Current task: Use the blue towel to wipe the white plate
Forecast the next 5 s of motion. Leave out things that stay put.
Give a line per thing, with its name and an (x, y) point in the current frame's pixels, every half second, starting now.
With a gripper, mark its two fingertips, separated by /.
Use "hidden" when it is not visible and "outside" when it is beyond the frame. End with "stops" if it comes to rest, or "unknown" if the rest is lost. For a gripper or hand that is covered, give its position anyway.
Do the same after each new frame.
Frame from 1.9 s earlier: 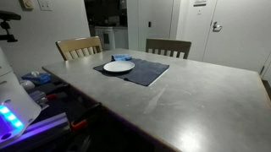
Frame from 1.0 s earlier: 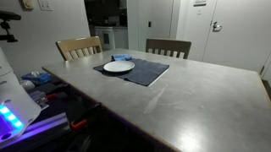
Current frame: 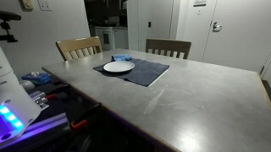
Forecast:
gripper: (123, 9)/(108, 6) (123, 15)/(110, 13) (124, 15)/(110, 13) (122, 22)/(109, 20) (122, 30)/(110, 28) (123, 32)/(111, 30) (120, 38)/(109, 34) (120, 45)/(110, 42) (121, 51)/(112, 48) (121, 56)/(113, 53) (121, 57)/(114, 54)

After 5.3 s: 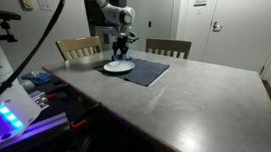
blue towel: (122, 57) (121, 58) (121, 57) (121, 53) (118, 52) (114, 54) (113, 58) (115, 61) (114, 63) (113, 64) (111, 66)
gripper: (120, 58)/(115, 56) (118, 60)/(116, 59) (118, 58)/(117, 57) (119, 52)/(118, 52) (116, 51)/(115, 50) (112, 53)/(111, 52) (111, 57)/(110, 56) (113, 60)/(112, 60) (111, 62)/(110, 62) (111, 63)/(110, 62) (108, 67)/(107, 66)

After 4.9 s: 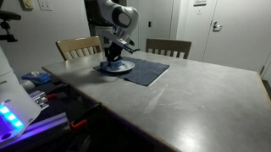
blue towel: (111, 65) (111, 66) (112, 66) (120, 66) (124, 64) (118, 64) (106, 64) (101, 65) (108, 67) (117, 66) (123, 65)
gripper: (108, 66)/(107, 65) (109, 68)/(108, 67) (109, 68)/(108, 68) (118, 69)/(118, 68) (123, 66)/(123, 65) (118, 62)/(117, 62) (106, 63)/(105, 62) (100, 66)/(99, 65) (108, 68)/(108, 68) (114, 69)/(114, 69) (123, 68)/(123, 68)

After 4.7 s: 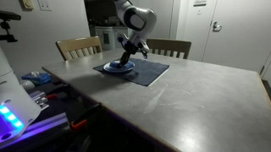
blue towel: (121, 66) (126, 64) (124, 63) (120, 62) (114, 63) (111, 65) (114, 67) (121, 66) (125, 64) (125, 60) (130, 54)
gripper: (119, 69)/(119, 68) (125, 65)/(125, 65) (124, 61)/(124, 60) (119, 62)/(118, 62) (113, 62)/(112, 62) (109, 66)/(108, 65) (113, 69)/(113, 69) (119, 69)/(119, 69) (126, 66)/(126, 65) (122, 62)/(122, 62) (128, 55)/(128, 55)

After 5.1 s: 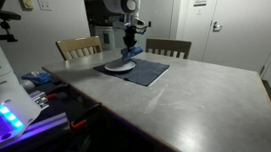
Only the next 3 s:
blue towel: (131, 53) (128, 47) (125, 50) (124, 53) (123, 57) stops
gripper: (129, 52)/(128, 52) (125, 45)/(124, 45) (123, 49)/(123, 49) (122, 54)/(121, 54) (121, 58)/(121, 58) (122, 57)/(118, 55) (123, 49)/(114, 46)

